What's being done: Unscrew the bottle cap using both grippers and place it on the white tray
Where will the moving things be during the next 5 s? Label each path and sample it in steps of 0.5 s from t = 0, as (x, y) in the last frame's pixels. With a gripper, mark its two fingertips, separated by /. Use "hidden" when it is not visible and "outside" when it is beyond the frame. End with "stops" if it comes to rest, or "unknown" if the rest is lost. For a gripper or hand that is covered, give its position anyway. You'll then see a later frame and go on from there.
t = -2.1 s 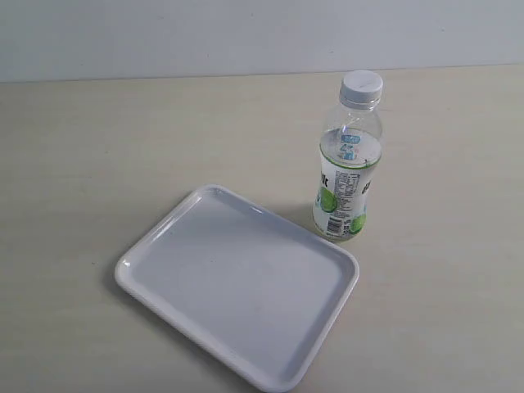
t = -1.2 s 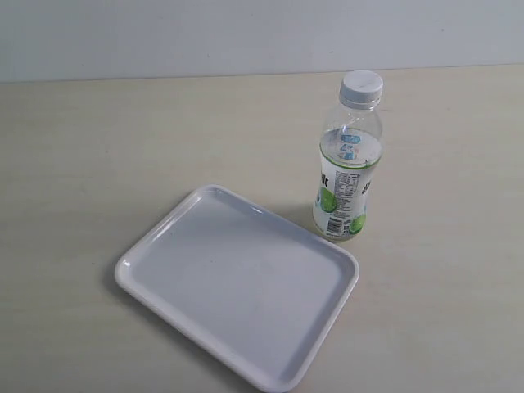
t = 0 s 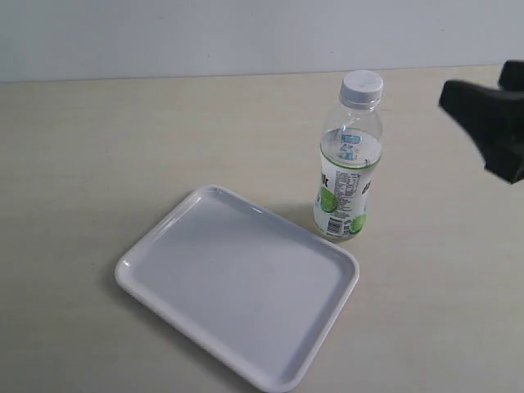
clear plastic bottle with lime label: (348, 165) (348, 165) (348, 165) (348, 165) (340, 166) (335, 167) (335, 168) (336, 169) (337, 171) stops
white bottle cap: (361, 87) (361, 87) (361, 87) (361, 87) (353, 88) (347, 88) (340, 93) (327, 100) (320, 104) stops
robot's left gripper: outside outside outside outside outside outside outside outside outside outside (114, 4)/(140, 15)
robot's right gripper: (436, 95)/(495, 76) (390, 238)/(440, 201) (372, 228)/(416, 200) (342, 220)/(379, 185) (306, 214)/(340, 175) (299, 208)/(330, 169) (301, 202)/(320, 175) (314, 197)/(330, 161) (319, 207)/(334, 171) (319, 207)/(334, 171) (319, 215)/(332, 179)

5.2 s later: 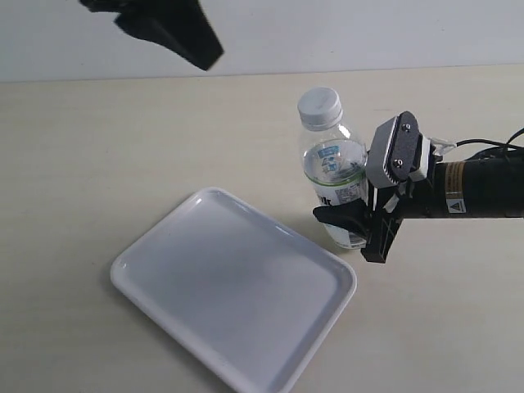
robot's left gripper: (190, 34)/(226, 64) (295, 36)/(342, 64) (297, 60)/(341, 89) (298, 78)/(342, 106) (299, 93)/(340, 121) (306, 100)/(338, 117) (300, 106)/(341, 113) (295, 115)/(340, 107) (294, 121)/(339, 103) (280, 121)/(362, 94) (290, 98)/(361, 112)

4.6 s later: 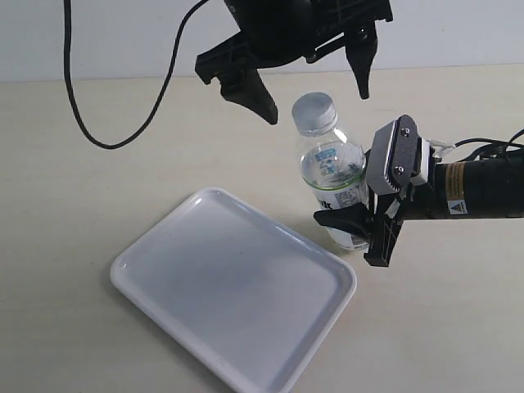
white bottle cap: (314, 113) (316, 111) (315, 111) (315, 110) (315, 110) (315, 109) (315, 108) (313, 105) (314, 103) (314, 102) hidden
robot's left gripper: (278, 118)/(362, 96) (292, 94)/(358, 117) (295, 85)/(343, 125) (295, 89)/(342, 127) (300, 95)/(337, 120) (306, 100)/(338, 116) (302, 104)/(340, 111) (293, 116)/(335, 95) (269, 122)/(358, 86) (284, 90)/(360, 118) (302, 76)/(342, 136)

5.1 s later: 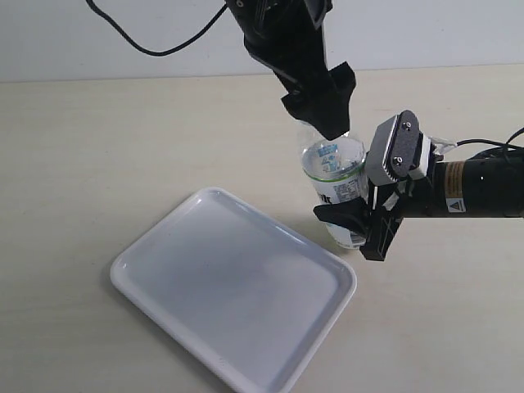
clear plastic bottle with lime label: (336, 174) (336, 174) (336, 174) (336, 173) (337, 172) (340, 166) (344, 155) (347, 147) (353, 128) (357, 105) (355, 105)
white bottle cap: hidden (315, 102) (315, 102) (317, 100) (308, 77) (285, 88) (253, 124) (221, 151) hidden hidden hidden
robot's left gripper: (300, 75)/(338, 136) (303, 83)/(331, 124) (306, 91)/(329, 115) (297, 103)/(341, 101) (301, 111)/(344, 89) (253, 23)/(299, 9) (237, 100)/(269, 123) (216, 130)/(244, 158) (217, 184)/(241, 211) (218, 219)/(240, 245) (201, 241)/(225, 264)
robot's right gripper: (319, 213)/(334, 178) (319, 213)/(334, 178) (319, 213)/(334, 178) (319, 213)/(334, 178) (318, 213)/(333, 178) (318, 210)/(334, 176) (320, 191)/(341, 161) (321, 186)/(343, 159) (322, 173)/(347, 150) (317, 140)/(344, 118) (315, 144)/(341, 121)

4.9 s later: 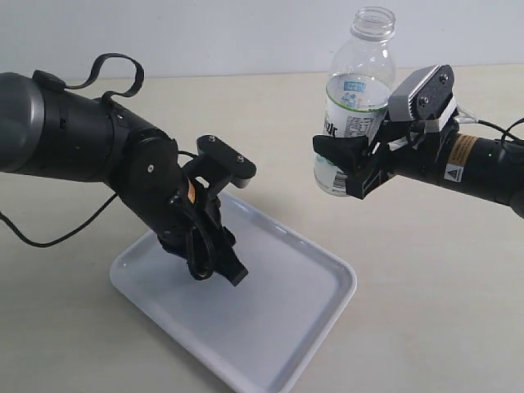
clear plastic bottle with lime label: (355, 105) (355, 105) (344, 122) (335, 137) (331, 146) (329, 151) stops
robot's left gripper: (202, 241)/(225, 264) (199, 248)/(222, 271) (188, 235)/(234, 282) (189, 172)/(239, 227) (188, 162)/(240, 217) (188, 161)/(240, 217) (188, 161)/(240, 217) (189, 161)/(239, 217) (189, 161)/(239, 218) (191, 157)/(242, 214) (191, 157)/(242, 213)
robot's right gripper: (315, 144)/(341, 121) (314, 145)/(341, 121) (315, 145)/(342, 121) (299, 176)/(320, 151) (298, 186)/(318, 160) (294, 190)/(320, 155) (288, 198)/(318, 153) (304, 192)/(337, 151) (324, 200)/(361, 164) (322, 207)/(366, 189) (357, 214)/(363, 211)

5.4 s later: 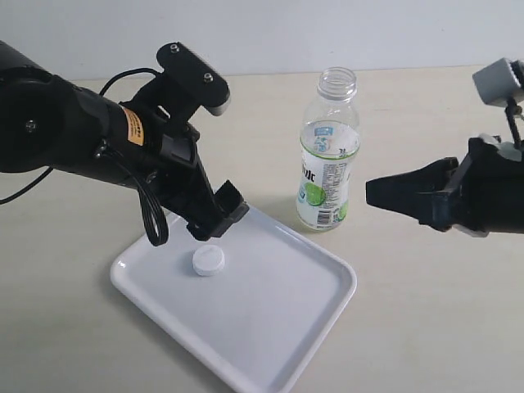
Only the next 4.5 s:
robot's left gripper: (191, 157)/(242, 213) (191, 157)/(242, 213) (191, 157)/(242, 213) (191, 157)/(242, 213) (191, 157)/(242, 213) (191, 157)/(242, 213) (191, 157)/(242, 213) (191, 157)/(242, 213) (191, 151)/(239, 212) (33, 74)/(110, 109)
robot's right gripper: (363, 191)/(364, 191) (441, 112)/(442, 112) outside outside outside outside outside stops

